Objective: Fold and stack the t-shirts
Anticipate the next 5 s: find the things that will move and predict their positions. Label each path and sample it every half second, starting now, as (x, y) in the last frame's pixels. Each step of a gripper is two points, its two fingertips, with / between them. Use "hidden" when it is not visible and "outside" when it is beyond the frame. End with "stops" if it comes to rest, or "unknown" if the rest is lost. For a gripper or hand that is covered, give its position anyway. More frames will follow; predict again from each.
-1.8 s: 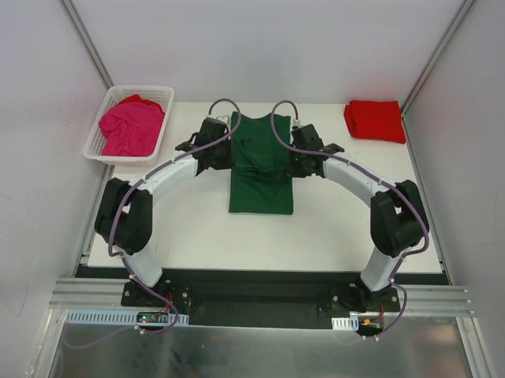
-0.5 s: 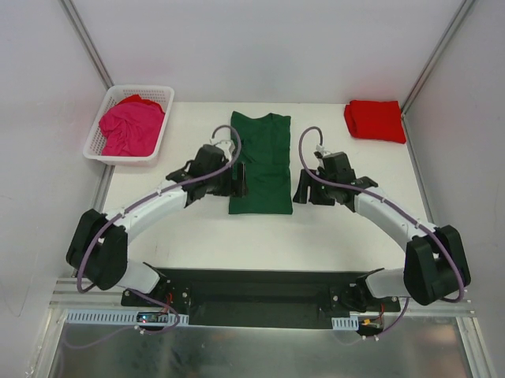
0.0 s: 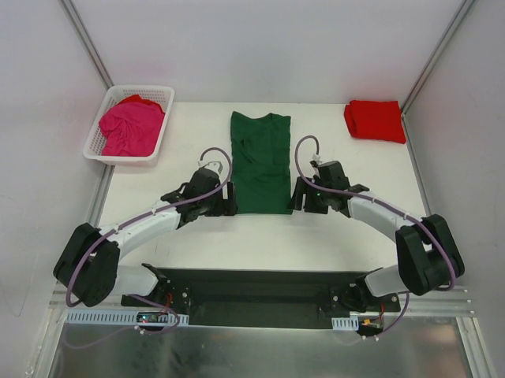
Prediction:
green t-shirt: (261, 165) (261, 165) (261, 165) (260, 172) (258, 184) (257, 199) (259, 202) (259, 195) (257, 185) (256, 178) (257, 177)
left gripper: (235, 215)/(223, 216) (235, 213)/(226, 214) (235, 213)/(230, 214) (233, 219)/(230, 220) (230, 231)/(227, 232) (230, 248)/(227, 249) (228, 246)/(225, 247) (229, 230)/(226, 232) (226, 205)/(224, 207) (227, 180)/(225, 182) (233, 163)/(231, 165)
right gripper: (290, 209)/(306, 212) (286, 210)/(301, 214) (285, 208)/(294, 210) (286, 215)/(291, 216) (286, 228)/(289, 230) (286, 245)/(289, 247) (294, 245)/(296, 247) (293, 231)/(296, 234) (290, 205)/(293, 208) (288, 180)/(291, 183) (291, 168)/(293, 170)

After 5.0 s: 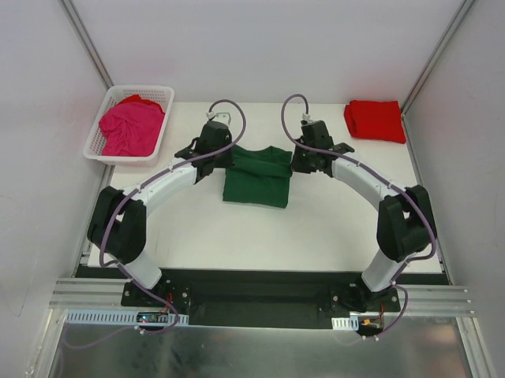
green t-shirt: (257, 176) (257, 172) (258, 171) (258, 171) (258, 172) (256, 176) (257, 198) (258, 218) stops
left gripper: (234, 161)/(231, 163) (234, 153)/(232, 154) (241, 155)/(228, 155) (241, 166)/(234, 167) (242, 176)/(239, 177) (245, 181)/(242, 183) (246, 205)/(243, 207) (246, 219)/(243, 221) (247, 217)/(244, 218) (247, 217)/(244, 218) (242, 211)/(239, 212)
right gripper: (291, 167)/(294, 169) (290, 157)/(293, 159) (287, 154)/(301, 158) (284, 162)/(292, 166) (280, 171)/(283, 173) (274, 178)/(277, 180) (273, 202)/(276, 204) (276, 220)/(279, 222) (279, 225)/(282, 226) (276, 237)/(279, 238) (278, 247)/(281, 249)

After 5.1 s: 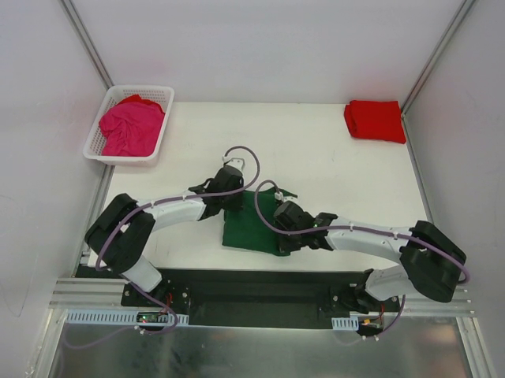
left gripper: (241, 209)/(238, 209) (239, 201)/(236, 202) (236, 193)/(233, 195) (225, 211)/(223, 213) (227, 217)/(224, 219) (234, 226)/(232, 228) (237, 236)/(234, 238) (235, 241)/(232, 244) (237, 236)/(235, 238) (244, 235)/(240, 237) (245, 242)/(242, 244)
right gripper: (279, 250)/(282, 251) (281, 250)/(284, 252) (284, 245)/(287, 247) (283, 221)/(287, 223) (285, 205)/(288, 206) (282, 201)/(286, 202) (283, 199)/(286, 201) (284, 199)/(287, 201) (287, 195)/(291, 196) (288, 194)/(291, 196) (276, 202)/(279, 204)

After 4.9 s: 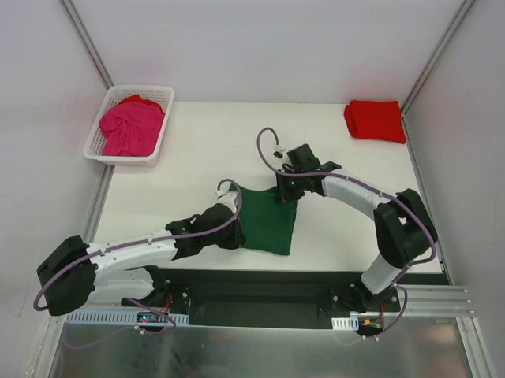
green t-shirt: (261, 220) (264, 220) (268, 221) (271, 223) (269, 227) (268, 228) (268, 228) (268, 228) (268, 228) (269, 228) (273, 227)
left gripper: (245, 242)/(242, 244) (244, 243)/(241, 245) (243, 244)/(240, 246) (235, 232)/(233, 234) (239, 220)/(236, 221) (232, 209)/(229, 211) (221, 215)/(217, 218) (219, 221)/(215, 225) (220, 225)/(218, 228) (229, 231)/(226, 233) (239, 227)/(237, 229)
right gripper: (276, 202)/(279, 203) (276, 205)/(279, 207) (276, 209)/(279, 210) (279, 217)/(283, 219) (280, 225)/(283, 227) (288, 218)/(294, 220) (306, 216)/(322, 219) (298, 215)/(313, 222) (295, 210)/(307, 220) stops

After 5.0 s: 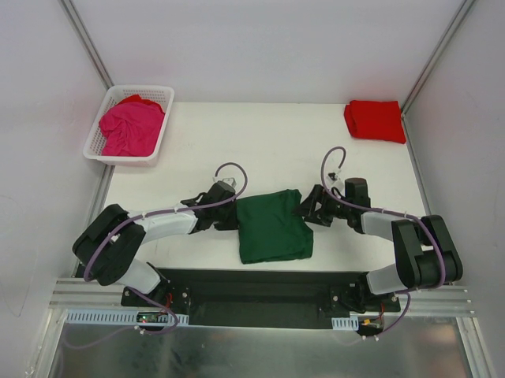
green t-shirt: (273, 227) (273, 227) (268, 230) (260, 234) (251, 238) (259, 231) (280, 195) (300, 150) (320, 108) (367, 95) (373, 99)
left gripper: (239, 227)/(237, 229) (239, 227)/(237, 229) (239, 227)/(237, 229) (236, 228)/(234, 230) (233, 228)/(230, 231) (219, 213)/(210, 215) (217, 224)/(201, 226) (217, 226)/(201, 227) (218, 228)/(202, 230) (219, 228)/(204, 231) (222, 228)/(207, 230)
right gripper: (293, 212)/(305, 220) (285, 219)/(302, 226) (269, 225)/(292, 230) (262, 232)/(278, 236) (256, 239)/(263, 243) (266, 231)/(271, 235) (281, 193)/(286, 197) (301, 146)/(306, 150) (325, 104)/(329, 108) (373, 88)/(375, 93) (377, 92)/(379, 97)

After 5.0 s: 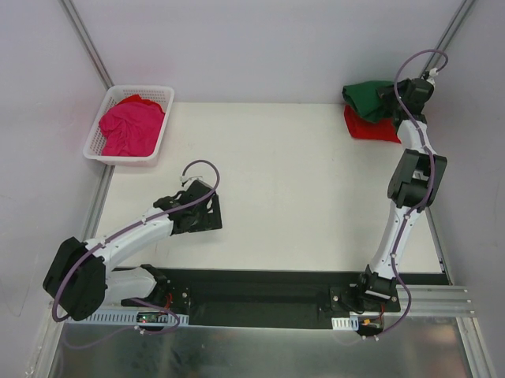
green t-shirt: (373, 99) (373, 110) (373, 115) (373, 117) (373, 117) (373, 117) (373, 117) (375, 122) stops
right gripper: (377, 92)/(379, 97) (378, 104)/(381, 110) (376, 105)/(382, 119) (377, 110)/(384, 126) (383, 111)/(388, 124) (387, 94)/(394, 106) (375, 112)/(382, 120) (370, 129)/(377, 136) (379, 121)/(385, 128) (394, 111)/(399, 120) (388, 120)/(394, 131)

